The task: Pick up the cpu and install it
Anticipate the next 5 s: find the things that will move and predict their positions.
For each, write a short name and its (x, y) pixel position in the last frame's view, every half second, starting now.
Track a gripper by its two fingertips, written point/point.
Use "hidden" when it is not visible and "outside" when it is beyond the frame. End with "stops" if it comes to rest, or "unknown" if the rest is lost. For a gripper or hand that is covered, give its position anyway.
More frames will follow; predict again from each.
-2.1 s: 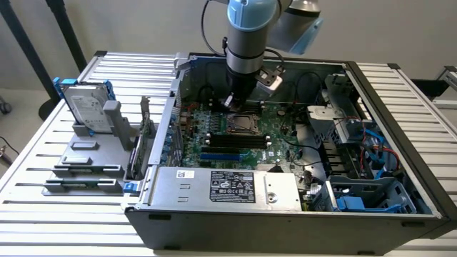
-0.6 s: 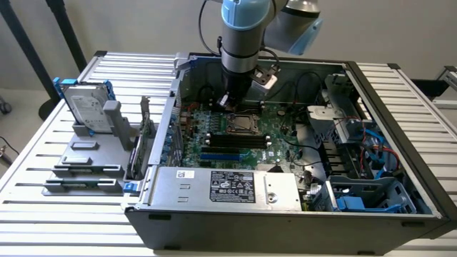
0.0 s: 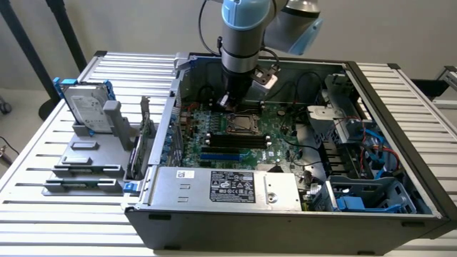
gripper: (234, 110)/(234, 110) (234, 110)/(234, 110) (235, 111)/(235, 111) (235, 111)/(235, 111) (237, 111)/(237, 111) (238, 111)/(238, 111) (239, 112)/(239, 111) (239, 112)/(239, 112) (240, 112)/(240, 112) stops

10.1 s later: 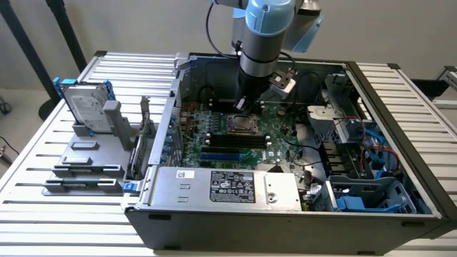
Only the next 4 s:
gripper: (247, 112)/(247, 112) (247, 111)/(248, 111) (248, 112)/(248, 112) (249, 113)/(249, 113) (247, 113)/(247, 113) (244, 114)/(244, 113) (239, 116)/(239, 115) stops

